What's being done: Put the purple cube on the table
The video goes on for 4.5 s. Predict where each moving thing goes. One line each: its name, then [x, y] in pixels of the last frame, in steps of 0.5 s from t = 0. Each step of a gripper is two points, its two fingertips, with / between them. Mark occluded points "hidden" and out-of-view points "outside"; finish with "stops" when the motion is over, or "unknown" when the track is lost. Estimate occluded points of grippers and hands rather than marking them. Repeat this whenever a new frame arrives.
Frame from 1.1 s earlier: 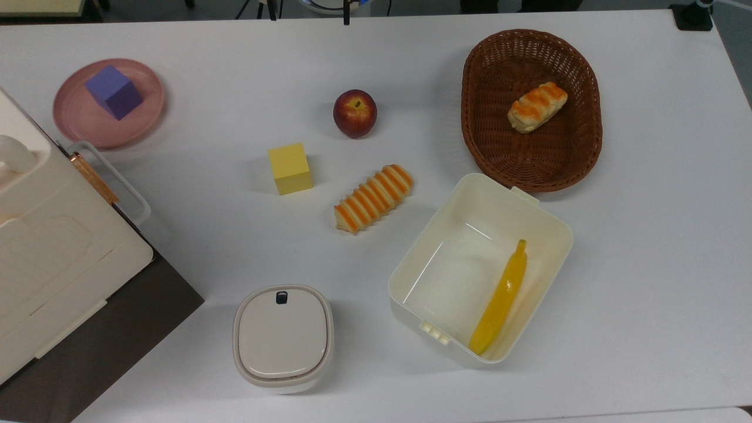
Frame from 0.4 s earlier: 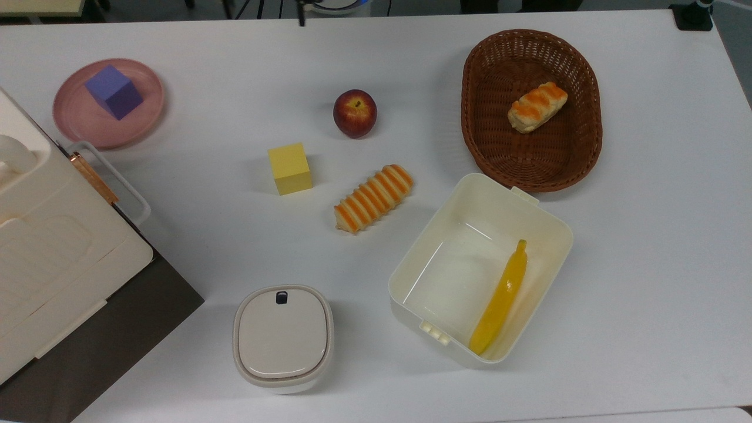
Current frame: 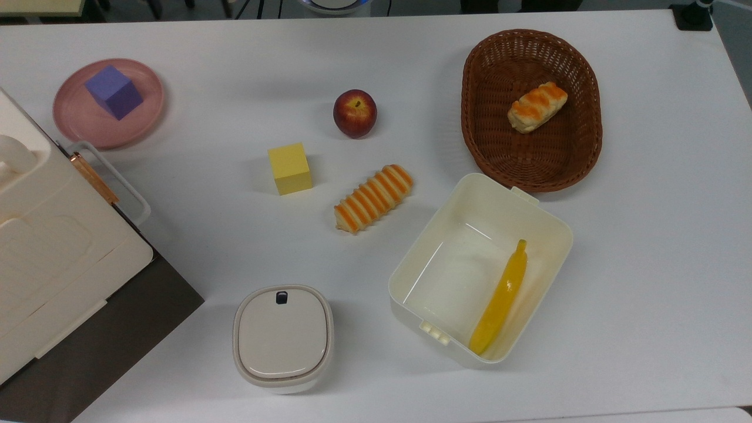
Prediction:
purple cube: [114, 92] [114, 92] [114, 92] [114, 92] [117, 95] [143, 104] [233, 131] [301, 141] [361, 155] [361, 155]
black robot gripper: [157, 19]/[229, 18] [113, 46]/[176, 30] [92, 83]/[142, 55] [90, 103]/[136, 75] [101, 104]/[131, 84] [126, 109]/[160, 92] [215, 134]/[252, 121] [278, 144]/[320, 131] [311, 138]/[372, 129] [293, 73]/[363, 76]

